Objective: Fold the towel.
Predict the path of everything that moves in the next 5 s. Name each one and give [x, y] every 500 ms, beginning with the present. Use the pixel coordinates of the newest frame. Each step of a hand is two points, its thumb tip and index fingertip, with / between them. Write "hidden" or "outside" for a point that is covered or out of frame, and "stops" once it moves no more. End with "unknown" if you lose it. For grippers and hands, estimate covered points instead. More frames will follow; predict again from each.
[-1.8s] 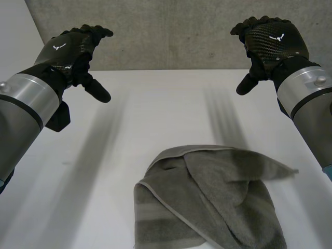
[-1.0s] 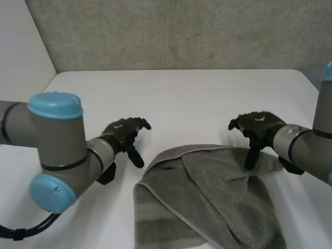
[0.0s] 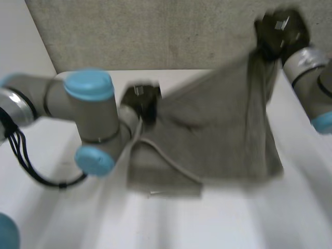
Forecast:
grey towel: [213, 134] [183, 119] [170, 123] [174, 123] [176, 126] [178, 126] [180, 127] [182, 128] stops
left hand: [151, 120]/[157, 108] [139, 137]/[145, 125] [132, 157]/[138, 143] [116, 155]/[119, 139] [112, 160]/[117, 147] [109, 158]/[115, 145] [107, 155]/[113, 144] [106, 153]/[111, 143] [105, 156]/[110, 142] [99, 163]/[105, 148] [94, 164]/[100, 151]
right hand: [266, 55]/[258, 46] [252, 112]/[244, 100] [248, 153]/[240, 140] [260, 149]/[254, 136] [266, 148]/[260, 136] [269, 149]/[261, 134] [272, 150]/[263, 132] [275, 149]/[266, 134] [282, 143]/[276, 138] [283, 147]/[278, 138] [282, 153]/[276, 143]

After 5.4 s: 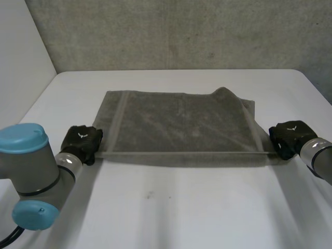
grey towel: [183, 130] [186, 130] [185, 130] [189, 135] [196, 145] [184, 26] [183, 82] [182, 138] stops
left hand: [92, 160]/[98, 149] [87, 143]/[94, 132] [86, 145]/[93, 134] [87, 140]/[95, 130] [91, 132]/[100, 122] outside outside [84, 147]/[95, 136] [98, 118]/[110, 98] [104, 124]/[118, 86] [104, 139]/[114, 91]
right hand: [283, 156]/[276, 149] [285, 155]/[272, 129] [278, 165]/[267, 143] [282, 151]/[272, 139] [289, 128]/[277, 116] outside outside [272, 145]/[258, 131] [260, 121]/[250, 96] [271, 132]/[260, 97] [262, 163]/[251, 135]

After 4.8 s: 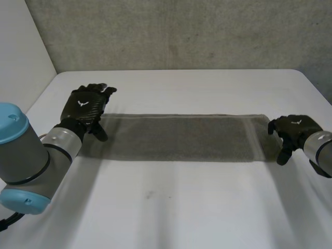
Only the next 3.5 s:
grey towel: [181, 138] [181, 141] [182, 144] [183, 147] [183, 147] [181, 146] [160, 146] [160, 149]
left hand: [105, 139]/[115, 90] [103, 141]/[113, 92] [101, 143]/[110, 94] [99, 145]/[107, 96] [117, 154]/[129, 105] [140, 168]/[153, 122] [123, 166]/[133, 119] [139, 156]/[147, 107]
right hand: [281, 162]/[270, 132] [234, 164]/[223, 139] [188, 165]/[176, 146] [141, 166]/[129, 153] [200, 153]/[180, 117] [226, 159]/[218, 144] [149, 154]/[136, 132] [166, 153]/[152, 115]

